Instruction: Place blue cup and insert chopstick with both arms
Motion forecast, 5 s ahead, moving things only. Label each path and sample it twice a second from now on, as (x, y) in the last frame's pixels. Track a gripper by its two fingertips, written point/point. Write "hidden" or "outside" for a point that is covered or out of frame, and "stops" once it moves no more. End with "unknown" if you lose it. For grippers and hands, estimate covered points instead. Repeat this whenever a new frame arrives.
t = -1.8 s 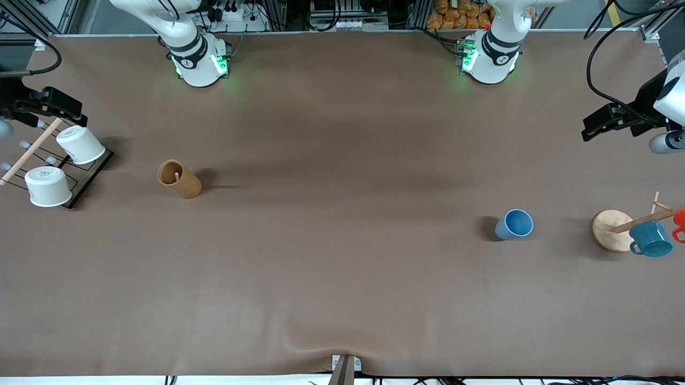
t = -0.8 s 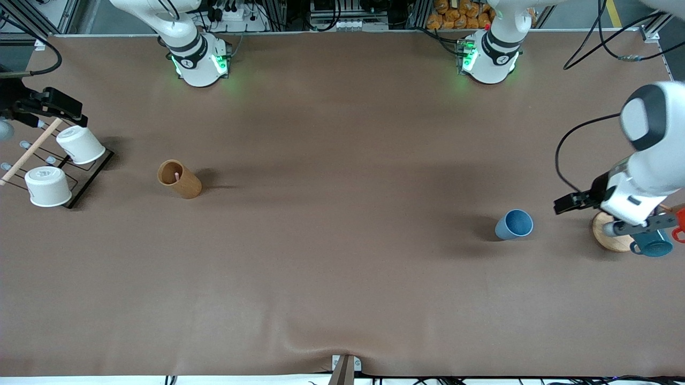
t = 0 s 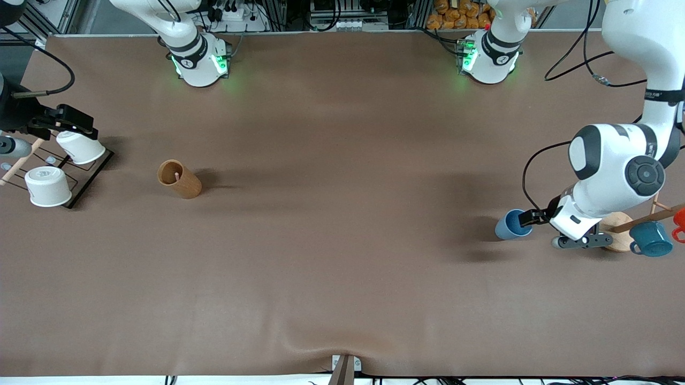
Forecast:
blue cup: (514, 225) (500, 223) (486, 222) (472, 220) hidden hidden hidden (338, 174) stops
robot's left gripper: (522, 225)/(552, 223) (517, 223)/(537, 221) (523, 222)/(524, 222) (487, 221)/(488, 222) (419, 198)/(421, 198) (378, 179)/(380, 179) (359, 174)/(361, 174) (344, 170)/(348, 169) (337, 174)/(360, 167) (384, 179)/(415, 164) (469, 190)/(500, 169)
robot's right gripper: (52, 136)/(95, 135) (61, 146)/(104, 146) (100, 166)/(138, 164) (144, 168)/(179, 163) (157, 168)/(190, 162) (162, 173)/(193, 170) (160, 175)/(191, 172) (165, 175)/(187, 173) (169, 177)/(181, 175) (171, 178)/(175, 177) (168, 174)/(172, 173)

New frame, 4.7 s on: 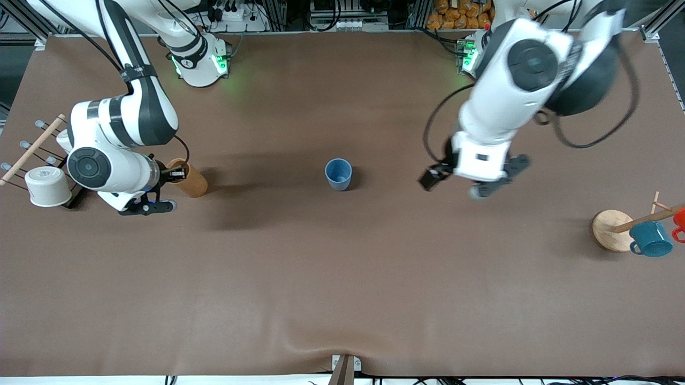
pink chopstick: (185, 178) (181, 174) (162, 164) (167, 163) (213, 168) (283, 168) (315, 167) (337, 161) (335, 165) (337, 173) hidden
robot's left gripper: (426, 187)/(456, 167) (504, 187)/(535, 167) (558, 172)/(595, 157) (579, 162)/(619, 151) (591, 151)/(634, 143) stops
robot's right gripper: (170, 177)/(174, 177) (161, 168)/(164, 167) (142, 158)/(146, 157) (140, 154)/(144, 153) (195, 158)/(199, 157) (271, 158)/(275, 157) (306, 154)/(310, 153) (325, 148)/(329, 147) (324, 151)/(327, 150) (327, 163)/(330, 162) (318, 168)/(337, 163)

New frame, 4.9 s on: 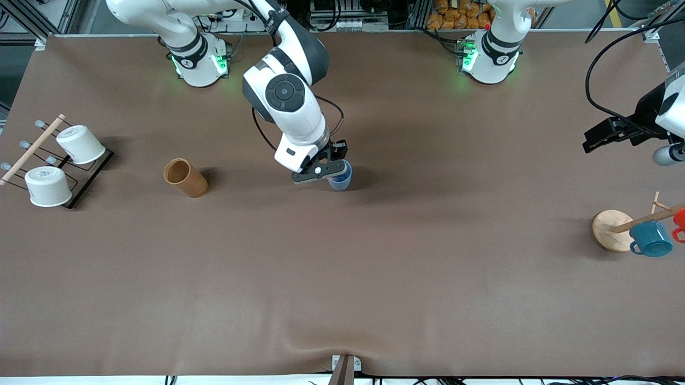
robot's left gripper: (587, 149)/(630, 142) (587, 149)/(630, 142) (588, 149)/(630, 142) (589, 149)/(631, 142) (591, 148)/(634, 140) (593, 147)/(637, 140) (593, 147)/(637, 140) (594, 147)/(637, 139) (595, 139)/(639, 132) (592, 128)/(637, 122) (584, 124)/(630, 123)
robot's right gripper: (320, 168)/(334, 164) (303, 166)/(335, 158) (190, 176)/(226, 169) (62, 148)/(100, 141) (31, 119)/(74, 116) (23, 117)/(68, 118) (9, 117)/(55, 118) (10, 126)/(56, 129) stops

